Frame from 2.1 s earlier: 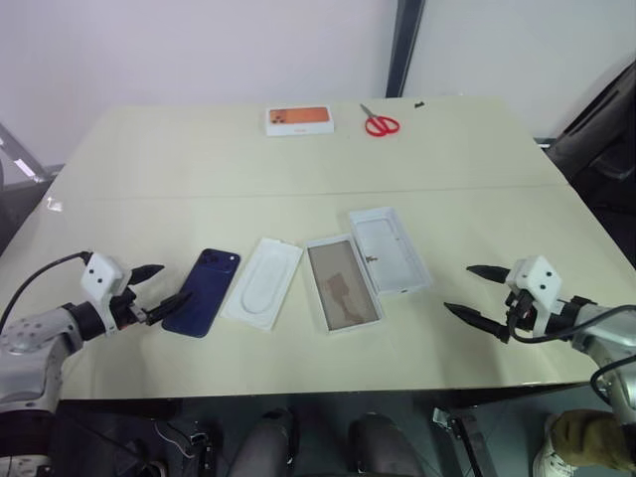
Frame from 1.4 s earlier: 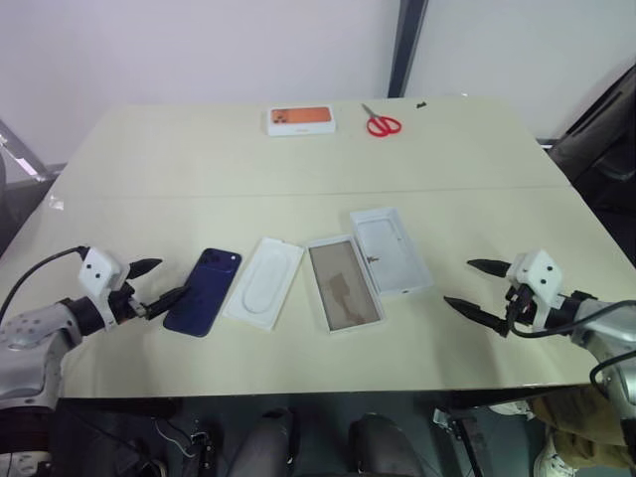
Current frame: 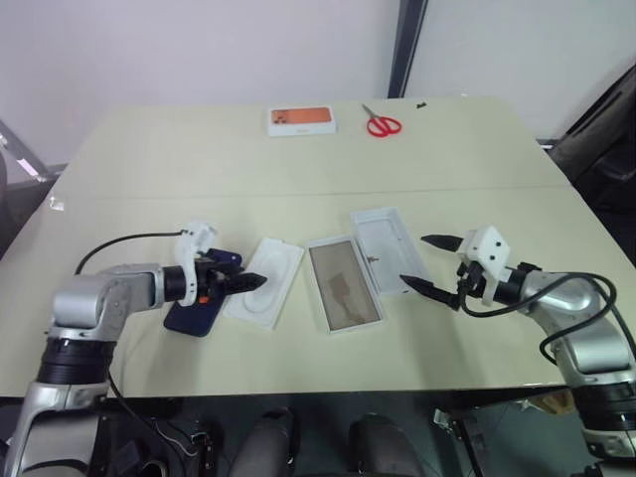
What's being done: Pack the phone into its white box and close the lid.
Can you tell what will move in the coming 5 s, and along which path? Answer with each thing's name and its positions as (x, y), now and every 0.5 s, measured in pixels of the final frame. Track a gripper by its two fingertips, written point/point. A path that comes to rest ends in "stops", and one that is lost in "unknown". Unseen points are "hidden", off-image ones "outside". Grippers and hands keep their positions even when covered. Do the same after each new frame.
white insert tray: (263, 283) (264, 284) (265, 285) (266, 286) (264, 279) (261, 260) (263, 237) (272, 227) (295, 233) (312, 246) (322, 255)
white box base with brown interior: (344, 283) (344, 283) (344, 283) (344, 283) (344, 283) (344, 284) (346, 284) (334, 267) (323, 256) stops
white box lid with blue phone picture: (391, 250) (391, 250) (391, 250) (391, 250) (391, 250) (391, 250) (391, 250) (403, 249) stops
left gripper: (244, 269)/(267, 279) (252, 281)/(274, 285) (251, 285)/(266, 286) (249, 288)/(256, 287) (246, 283)/(250, 281) (244, 266)/(247, 264) (246, 246)/(249, 244) (255, 237)/(258, 235) (278, 242)/(281, 240) (297, 248)/(301, 245) (295, 242)/(305, 242)
right gripper: (420, 237)/(399, 275) (423, 236)/(401, 273) (424, 235)/(401, 272) (424, 234)/(401, 271) (413, 238)/(391, 275) (386, 267)/(372, 301) (350, 322)/(352, 346) (331, 299)/(329, 315) (356, 261)/(349, 288) (382, 243)/(369, 274) (369, 235)/(358, 258)

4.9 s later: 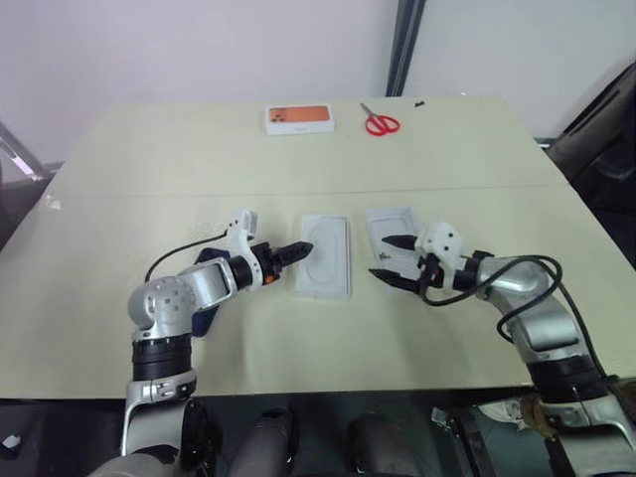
dark blue phone: (202, 292) (202, 292) (202, 292) (202, 292) (202, 292) (202, 292) (208, 295) (212, 293) (217, 292) (219, 292) (223, 285)
left gripper: (308, 248)/(313, 245) (260, 233)/(282, 241) (240, 241)/(262, 257) (237, 235)/(257, 250) (172, 262)/(192, 273) (181, 275)/(199, 281) (200, 284)/(216, 288) (212, 287)/(223, 289) (223, 290)/(230, 289) (226, 291)/(230, 289) (228, 285)/(231, 283)
right gripper: (382, 240)/(368, 269) (336, 237)/(332, 244) (314, 262)/(312, 265) (321, 266)/(319, 269) (271, 238)/(269, 241) (247, 265)/(246, 268) (234, 281)/(233, 284) (238, 280)/(238, 283) (243, 280)/(242, 283) (248, 272)/(247, 275) (263, 267)/(261, 270)

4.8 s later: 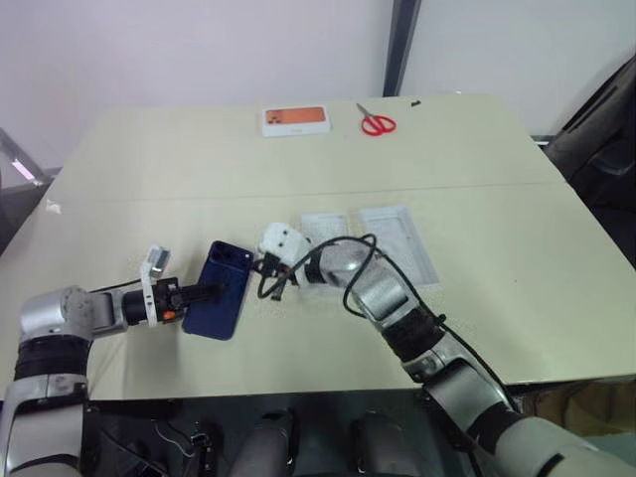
dark blue phone: (219, 289) (229, 280) (239, 270) (248, 256) (260, 247) (280, 257) (296, 266) (299, 268) (298, 269) (306, 268) (320, 264)
white insert tray: (322, 255) (323, 255) (325, 254) (316, 259) (300, 268) (299, 269) (299, 269) hidden hidden hidden hidden
white box base with brown interior: (323, 256) (324, 256) (325, 256) (316, 261) (301, 269) (300, 271) (300, 271) (300, 271) (300, 271) (307, 269) (321, 265)
left gripper: (225, 289)/(228, 287) (234, 279)/(237, 277) (244, 269)/(247, 267) (252, 255)/(255, 253) (263, 246)/(266, 244) (279, 253)/(282, 251) (286, 256)/(291, 253) (273, 247)/(280, 243) (266, 257)/(270, 255) (276, 266)/(279, 264) (291, 265)/(294, 263)
right gripper: (252, 262)/(250, 265) (279, 273)/(277, 277) (306, 284)/(304, 288) (312, 297)/(310, 302) (300, 295)/(299, 312) (325, 272)/(321, 303) (352, 261)/(346, 290) (351, 255)/(344, 282) (342, 256)/(339, 264) (336, 256)/(334, 259) (346, 253)/(344, 255)

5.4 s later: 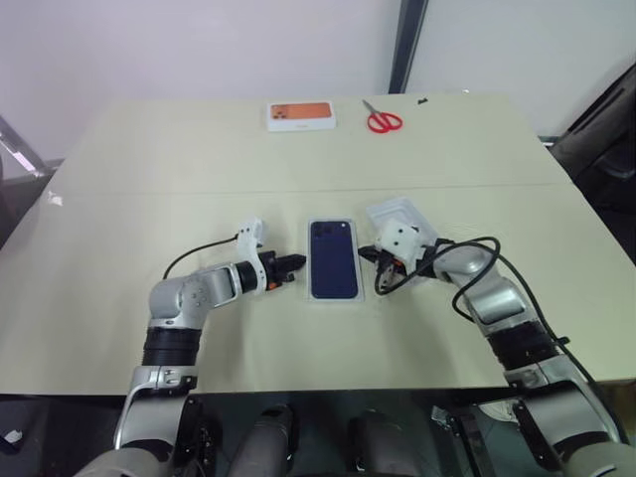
white box lid with blue phone picture: (409, 241) (409, 241) (409, 241) (409, 241) (409, 241) (408, 240) (397, 224) (365, 191) (330, 215) (307, 225) (290, 228)
left gripper: (304, 260)/(307, 258) (286, 255)/(293, 263) (262, 246)/(275, 267) (252, 241)/(267, 272) (262, 246)/(277, 279) (271, 248)/(285, 282) (273, 244)/(288, 278) (266, 233)/(283, 265) (251, 220)/(271, 249) (243, 213)/(266, 239) (248, 219)/(264, 238)
right gripper: (359, 249)/(357, 251) (372, 240)/(363, 250) (388, 232)/(371, 252) (390, 236)/(370, 262) (391, 242)/(373, 263) (390, 250)/(378, 262) (378, 239)/(374, 242) (346, 202)/(344, 203) (318, 221)/(316, 220) (299, 226)/(297, 224) (283, 225)/(280, 222)

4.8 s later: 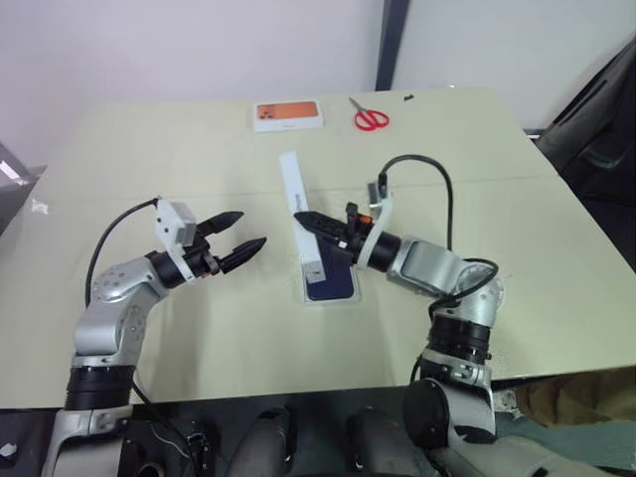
white box lid with blue phone picture: (303, 219) (270, 242) (292, 257) (306, 260) (319, 263) (327, 261) (334, 257) (339, 254) stops
left gripper: (244, 213)/(267, 238) (253, 230)/(258, 236) (280, 256)/(282, 258) (280, 257)/(282, 259) (279, 257)/(281, 259) (286, 258)/(288, 260) (297, 257)/(299, 259) (306, 255)/(308, 257) (308, 251)/(310, 253) (305, 244)/(307, 246) (304, 215)/(308, 219)
right gripper: (296, 217)/(293, 215) (263, 236)/(261, 234) (288, 252)/(285, 250) (323, 243)/(321, 243) (359, 234)/(357, 236) (360, 235)/(358, 238) (362, 238)/(360, 241) (365, 241)/(363, 243) (367, 244)/(365, 247) (368, 242)/(366, 245) (376, 216)/(371, 222)

